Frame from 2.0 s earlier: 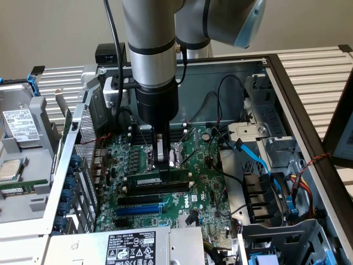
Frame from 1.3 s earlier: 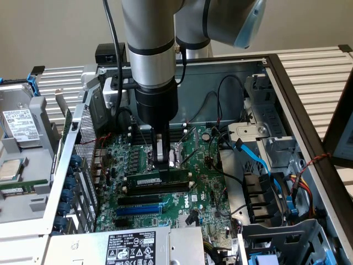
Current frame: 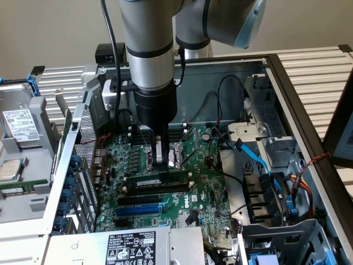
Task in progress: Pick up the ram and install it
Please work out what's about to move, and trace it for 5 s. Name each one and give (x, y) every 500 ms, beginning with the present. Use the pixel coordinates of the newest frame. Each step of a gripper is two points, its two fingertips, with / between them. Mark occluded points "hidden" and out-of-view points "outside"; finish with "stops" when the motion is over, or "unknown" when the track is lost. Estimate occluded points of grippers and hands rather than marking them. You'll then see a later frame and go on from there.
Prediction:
black robot gripper: (164, 183)/(163, 180) (164, 183)/(163, 180) (164, 183)/(163, 181) (163, 184)/(163, 181) (163, 184)/(163, 181) (163, 184)/(163, 182) (163, 185)/(163, 182) (163, 185)/(162, 182) (161, 185)/(161, 181) (159, 182)/(158, 178) (158, 177)/(158, 173)

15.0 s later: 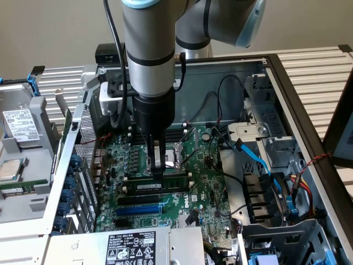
black robot gripper: (158, 181)/(158, 178) (158, 181)/(158, 179) (158, 181)/(158, 179) (158, 181)/(158, 179) (158, 182)/(158, 179) (158, 182)/(158, 179) (158, 181)/(158, 179) (158, 179)/(158, 177) (158, 177)/(158, 174) (157, 173)/(157, 171) (157, 171)/(157, 169)

